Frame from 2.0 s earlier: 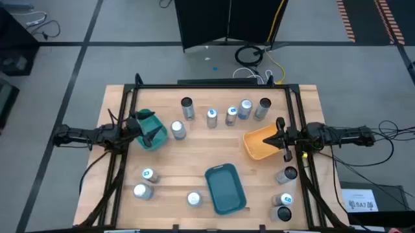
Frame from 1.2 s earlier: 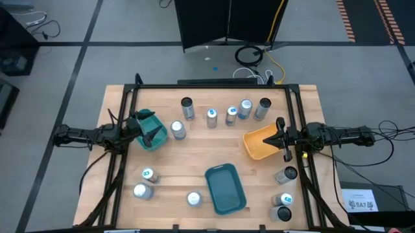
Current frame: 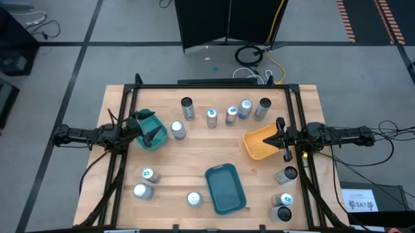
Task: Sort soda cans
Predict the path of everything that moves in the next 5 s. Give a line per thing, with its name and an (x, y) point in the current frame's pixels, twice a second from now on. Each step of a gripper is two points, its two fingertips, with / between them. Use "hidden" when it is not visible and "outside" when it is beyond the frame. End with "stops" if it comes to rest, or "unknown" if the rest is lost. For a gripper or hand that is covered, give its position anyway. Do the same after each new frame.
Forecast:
robot's left gripper: (156, 113)/(162, 127) (156, 113)/(162, 127) (156, 113)/(162, 127) (156, 113)/(160, 123) (146, 103)/(150, 109) (129, 97)/(140, 101) (132, 102)/(144, 107) (138, 103)/(147, 109) (136, 112)/(144, 118) (140, 115)/(140, 115) (142, 121)/(142, 121)

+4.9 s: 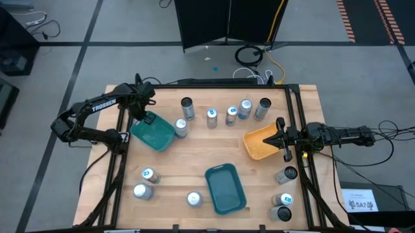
green tray: (153, 131) (161, 139) (173, 149) (176, 154) stops
robot's left gripper: (141, 120)/(141, 120) (149, 127)/(149, 127) (163, 132)/(163, 132) (172, 133)/(172, 133) (175, 134)/(175, 135) (179, 133)/(179, 135) (178, 133)/(179, 135) (178, 132)/(178, 134) (176, 130)/(177, 137) (169, 124)/(172, 131) (165, 123)/(171, 128)

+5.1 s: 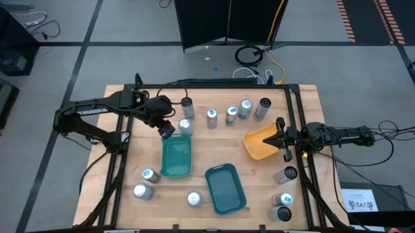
robot's left gripper: (165, 122)/(170, 128) (166, 121)/(171, 127) (168, 116)/(172, 123) (159, 114)/(162, 121) stops
robot's right gripper: (263, 141)/(263, 141) (263, 140)/(263, 140) (258, 129)/(258, 129) (254, 120)/(254, 120) (245, 136)/(245, 136) (241, 140)/(241, 140) (242, 144)/(242, 144) (241, 147)/(241, 147) (228, 151)/(228, 151) (224, 160)/(225, 155) (215, 170)/(215, 162)

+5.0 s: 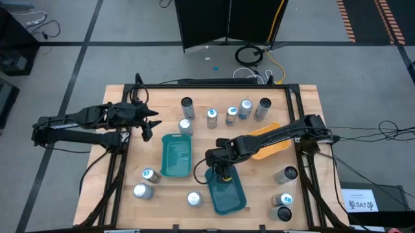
dark teal tray: (226, 189) (221, 188) (208, 159) (210, 154) stops
robot's right gripper: (215, 170)/(215, 162) (213, 164)/(213, 164) (208, 136)/(208, 136) (208, 133)/(208, 133) (208, 132)/(208, 132) (208, 133)/(208, 132) (208, 134)/(208, 131) (225, 130)/(227, 128) (253, 131)/(257, 130) (276, 134)/(281, 134) (280, 131)/(286, 129)

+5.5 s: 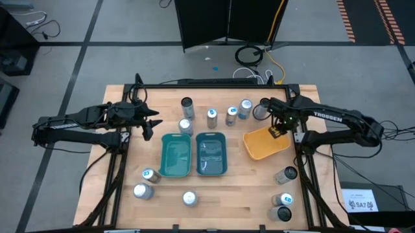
orange tray: (267, 141) (262, 142) (255, 147) (249, 151) (247, 154) stops
robot's right gripper: (281, 132)/(285, 130) (280, 129)/(280, 129) (260, 126)/(260, 126) (244, 130)/(244, 130) (241, 134)/(241, 134) (241, 134)/(241, 133) (244, 129)/(244, 123) (256, 118)/(261, 114) (250, 117)/(255, 115) (247, 116)/(252, 114) (247, 115)/(255, 111)

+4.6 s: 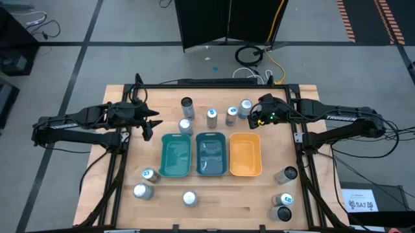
robot's right gripper: (247, 116)/(252, 114) (247, 114)/(256, 111) (247, 106)/(258, 102) (256, 89)/(267, 86) (258, 94)/(270, 91) (269, 104)/(282, 101) (267, 106)/(280, 103) (264, 99)/(275, 96) (260, 100)/(272, 96) (259, 103)/(270, 99) (260, 107)/(272, 104)

